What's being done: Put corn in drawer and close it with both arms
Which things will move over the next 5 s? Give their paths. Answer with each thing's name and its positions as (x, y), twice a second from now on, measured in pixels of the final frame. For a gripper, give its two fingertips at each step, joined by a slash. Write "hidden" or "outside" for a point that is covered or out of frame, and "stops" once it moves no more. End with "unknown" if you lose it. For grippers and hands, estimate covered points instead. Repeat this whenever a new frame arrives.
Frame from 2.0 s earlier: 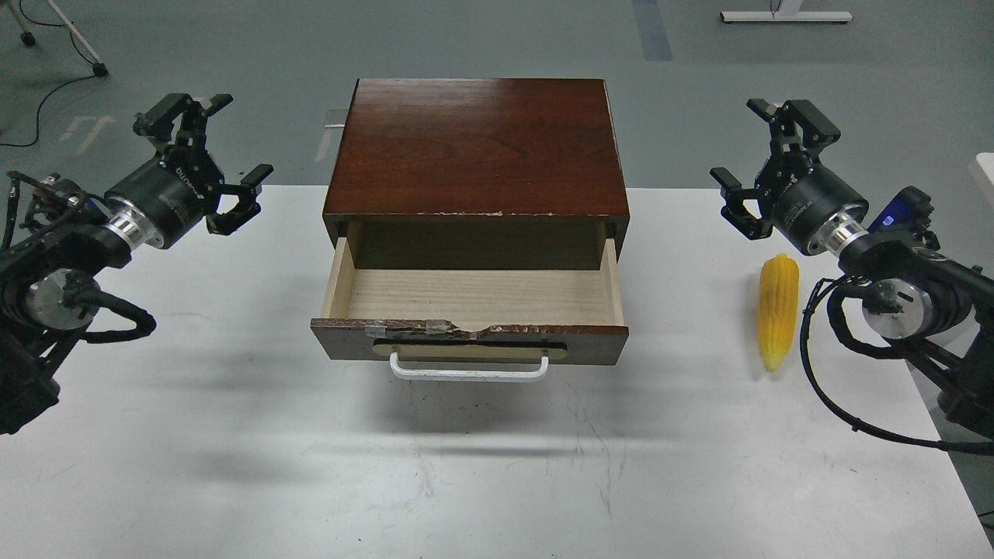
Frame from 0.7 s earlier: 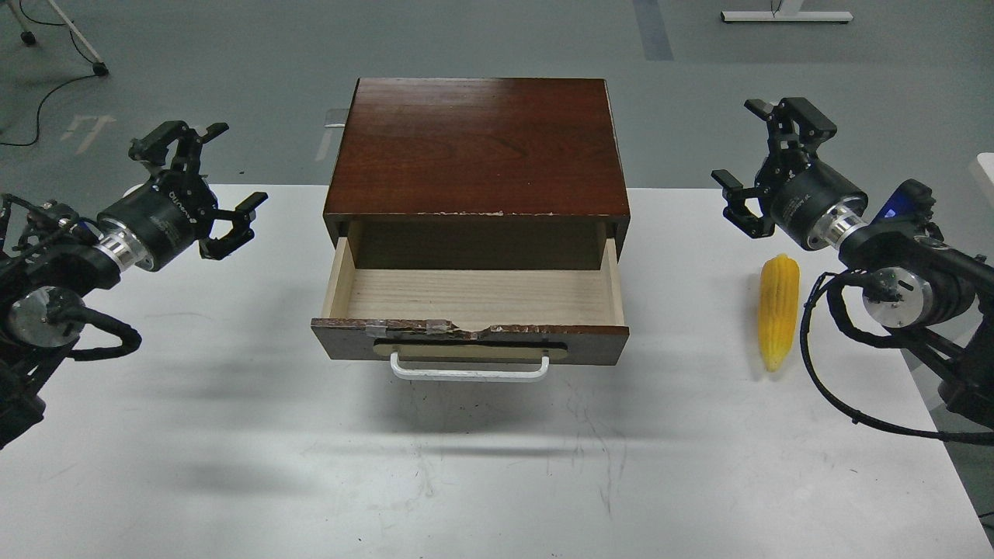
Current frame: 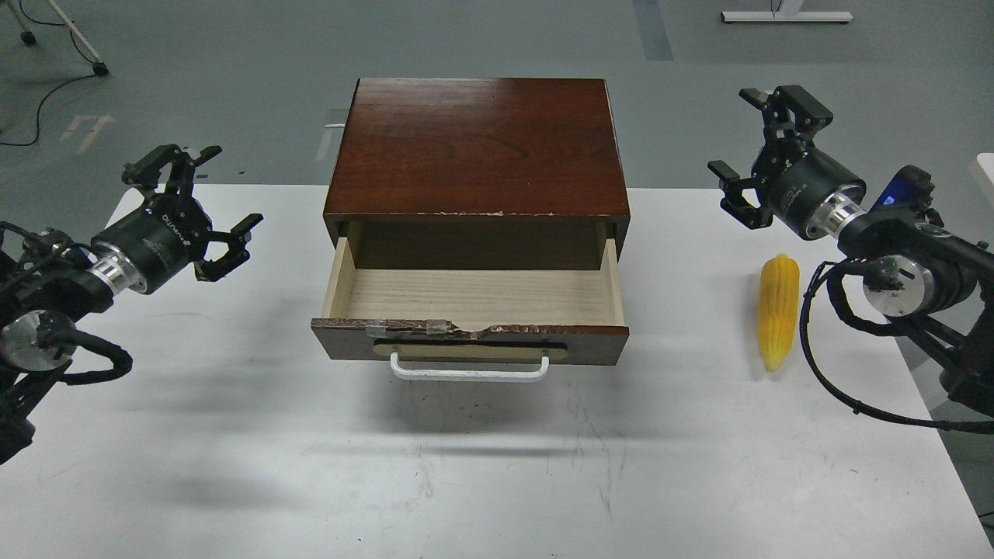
yellow corn cob: (778, 311) (778, 311) (778, 311) (778, 311) (773, 303) (735, 190) (468, 151) (448, 245) (443, 282) (443, 290) (443, 290)
robot's left gripper: (208, 145)/(251, 206) (200, 144)/(243, 205) (198, 147)/(239, 208) (190, 154)/(230, 216) (180, 161)/(220, 222) (177, 164)/(217, 225) (175, 161)/(216, 222) (158, 157)/(200, 219) (144, 148)/(187, 211) (95, 51)/(122, 118) (354, 204)/(354, 204)
robot's right gripper: (745, 93)/(714, 159) (749, 99)/(721, 164) (805, 202)/(865, 210) (774, 266)/(833, 267) (768, 297)/(768, 297) (726, 168)/(726, 168) (446, 153)/(450, 147) (433, 279)/(453, 210) (424, 206)/(456, 143) outside/(689, 29) (760, 103)/(738, 168)

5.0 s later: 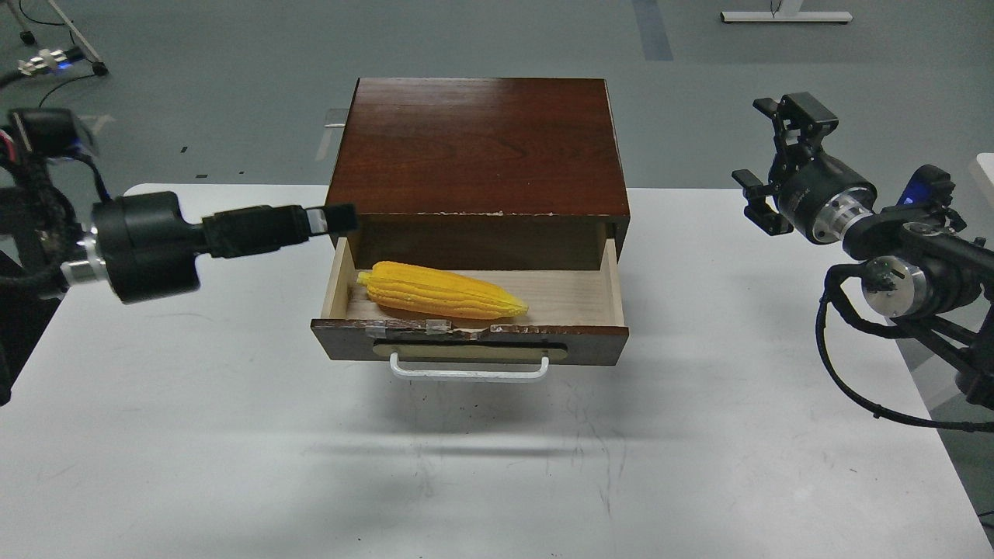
yellow corn cob: (443, 290) (443, 290) (443, 290) (443, 290) (441, 287) (446, 274) (444, 238) hidden hidden hidden hidden
wooden drawer with white handle: (472, 297) (472, 297) (472, 297) (472, 297) (471, 293) (475, 280) (474, 252) (475, 225) (475, 218) stops
robot's left gripper: (346, 197)/(344, 198) (458, 254)/(458, 254) (458, 383)/(458, 383) (465, 400)/(465, 400) (443, 381)/(443, 381) (449, 367)/(449, 367) (451, 321)/(451, 321) (446, 283)/(446, 283) (445, 286)/(445, 286) (462, 275)/(460, 276) (459, 277)/(456, 278)
robot's right gripper: (760, 102)/(737, 167) (791, 117)/(773, 179) (798, 103)/(780, 165) (795, 65)/(765, 129) (795, 71)/(765, 134) (796, 75)/(766, 138) (795, 77)/(766, 140) (794, 81)/(766, 143) (792, 83)/(765, 145) (792, 91)/(765, 152) (792, 93)/(765, 155)

